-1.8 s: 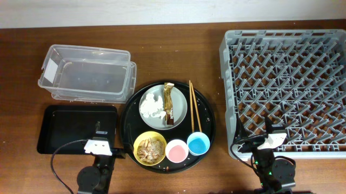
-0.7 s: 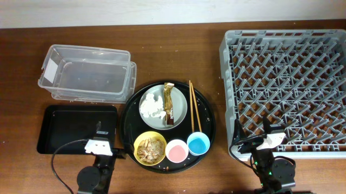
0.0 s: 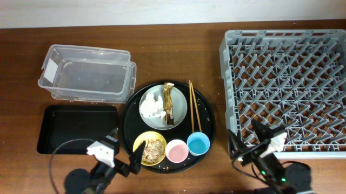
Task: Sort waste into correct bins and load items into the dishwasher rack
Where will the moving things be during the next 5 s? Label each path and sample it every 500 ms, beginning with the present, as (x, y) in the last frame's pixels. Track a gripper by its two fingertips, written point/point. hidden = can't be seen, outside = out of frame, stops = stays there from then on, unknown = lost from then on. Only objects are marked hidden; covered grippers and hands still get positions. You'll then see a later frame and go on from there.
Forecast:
pink cup: (177, 151) (177, 151) (177, 151) (176, 149) (176, 129) (178, 130) (179, 134) (232, 121) (259, 116) (251, 124) (249, 126)
blue cup: (198, 143) (198, 143) (198, 143) (207, 137) (201, 128) stops
robot's left gripper: (117, 129)/(143, 141) (130, 125)/(154, 137) (161, 147)/(176, 152) (166, 147)/(166, 147) (157, 129)/(157, 129) (172, 124)/(172, 124) (171, 125)/(171, 126) (171, 119)/(173, 131) (171, 119)/(173, 131) (170, 121)/(173, 130) (165, 124)/(188, 135)
robot's right gripper: (229, 130)/(252, 121) (227, 127)/(251, 127) (219, 130)/(241, 130) (219, 133)/(241, 134) (211, 130)/(227, 123) (197, 145)/(200, 124) (186, 144)/(188, 129) (245, 102)/(254, 104) (265, 116)/(278, 124) (245, 110)/(268, 116) (227, 113)/(247, 110)

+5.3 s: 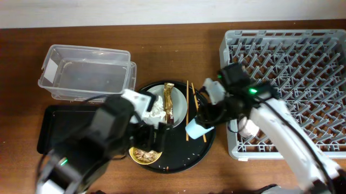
blue cup: (200, 126) (201, 129) (202, 132) (200, 130) (198, 125) (200, 128) (195, 118) (189, 103) (194, 101) (212, 100) (255, 109)
wooden chopstick: (198, 112) hidden hidden hidden (197, 110) (197, 110) (194, 109) (191, 107) stops
robot's left gripper: (142, 119)/(171, 128) (130, 122)/(162, 132) (130, 123)/(161, 132) (129, 123)/(160, 132) (146, 114)/(176, 122) (187, 120)/(202, 126) (188, 117)/(188, 117) (181, 93)/(181, 93) (180, 95)/(180, 95) (183, 95)/(181, 97) (162, 98)/(179, 103)
robot's right gripper: (196, 122)/(212, 116) (200, 124)/(205, 122) (198, 133)/(200, 132) (186, 128)/(198, 125) (222, 102)/(243, 106) (260, 116)/(286, 128) (250, 119)/(276, 127) (207, 121)/(218, 106) (188, 120)/(192, 106) (187, 118)/(191, 103) (281, 115)/(299, 125)

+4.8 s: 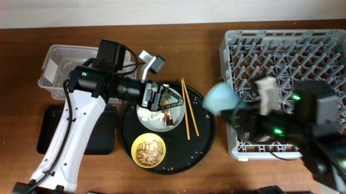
blue cup: (222, 99) (294, 120) hidden hidden hidden hidden hidden hidden hidden hidden hidden
yellow bowl: (149, 150) (149, 150) (149, 150) (149, 150) (149, 151) (150, 151) (151, 151) (151, 151) (146, 149) (113, 129) (95, 119)
food scraps: (149, 153) (149, 153) (149, 153) (149, 153) hidden hidden hidden hidden hidden (111, 133) (91, 130)
robot's left gripper: (171, 96)/(183, 102) (160, 101)/(177, 105) (159, 103)/(173, 107) (105, 130)/(128, 130) (161, 159)/(171, 162) (166, 156)/(172, 157) (165, 158)/(168, 159) (166, 159)/(166, 159) (165, 160)/(165, 160) (121, 124)/(121, 124) (93, 113)/(93, 113)
robot's right gripper: (228, 112)/(242, 107) (292, 115)/(306, 127) (275, 104)/(295, 121) (220, 125)/(244, 123) (212, 121)/(241, 121) stops

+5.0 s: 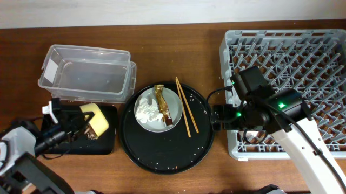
yellow bowl: (95, 119) (95, 117) (100, 119) (120, 132) (140, 146) (155, 155) stops
crumpled white napkin: (149, 110) (149, 110) (149, 110) (149, 110) (149, 110) (149, 110) hidden hidden hidden (103, 92) (103, 92)
gold wrapper: (163, 106) (163, 106) (163, 106) (163, 106) (163, 106) (163, 106) (163, 106) (163, 106) (163, 106) (163, 106) (155, 95)
robot's left gripper: (94, 114)/(94, 114) (89, 111)/(89, 111) (94, 113)/(94, 113) (135, 125)/(135, 125) (158, 153)/(158, 153) (154, 153)/(170, 157) (136, 110)/(158, 112) (148, 114)/(148, 114) (109, 74)/(110, 74) (131, 84)/(153, 84) (161, 112)/(170, 111)

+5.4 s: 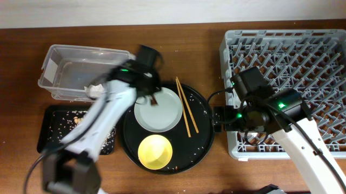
yellow bowl: (155, 152) (155, 152) (155, 152) (155, 152) (155, 152) (155, 152) (155, 152) (155, 153) (185, 128) (258, 76) (264, 79)
gold wrapper: (150, 87) (97, 75) (95, 67) stops
grey plate: (158, 109) (158, 109) (158, 109) (158, 109) (158, 109) (158, 109) (158, 109) (158, 109) (155, 111) (151, 114) (151, 114)
wooden chopstick: (183, 108) (183, 108) (183, 108) (183, 108) (183, 108) (183, 108) (183, 108) (183, 108) (179, 106) (173, 103) (173, 103)
wooden chopstick: (188, 105) (188, 105) (188, 105) (188, 105) (188, 105) (188, 105) (188, 105) (187, 105) (182, 102) (176, 99) (176, 99)
robot's left gripper: (152, 89)/(152, 89) (91, 78)/(112, 71) (69, 115)/(108, 116) (56, 120)/(99, 124) (100, 122)/(131, 131) (106, 122)/(135, 130) stops
robot's right gripper: (213, 123)/(242, 123) (213, 123)/(242, 123) (213, 122)/(242, 123) (213, 122)/(242, 123) (213, 123)/(242, 123) (213, 123)/(242, 123) (198, 111)/(221, 111) (164, 155)/(178, 149) (189, 142)/(190, 142) (291, 81)/(292, 81) (284, 80)/(284, 80)

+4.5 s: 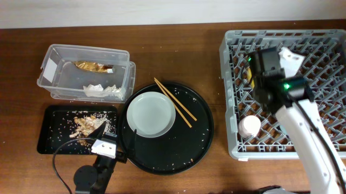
yellow bowl: (258, 75) (264, 78) (266, 81) (260, 83) (254, 85) (251, 86) hidden (251, 86) stops
grey plate: (151, 114) (151, 114) (151, 114) (151, 114) (151, 114) (152, 119) (192, 92) (267, 69) (297, 78) (290, 84) (290, 84)
wooden chopstick: (176, 99) (176, 99) (176, 99) (176, 99) (176, 99) (173, 99) (169, 99) stops
robot's right gripper: (287, 82)/(287, 82) (286, 79)/(286, 79) (269, 99)/(276, 98) (226, 88)/(236, 87) (168, 123)/(178, 119) (173, 127)/(175, 127) (193, 104)/(193, 104) (335, 81)/(336, 81) (310, 78)/(310, 78) (269, 72)/(284, 70) (173, 112)/(182, 108)

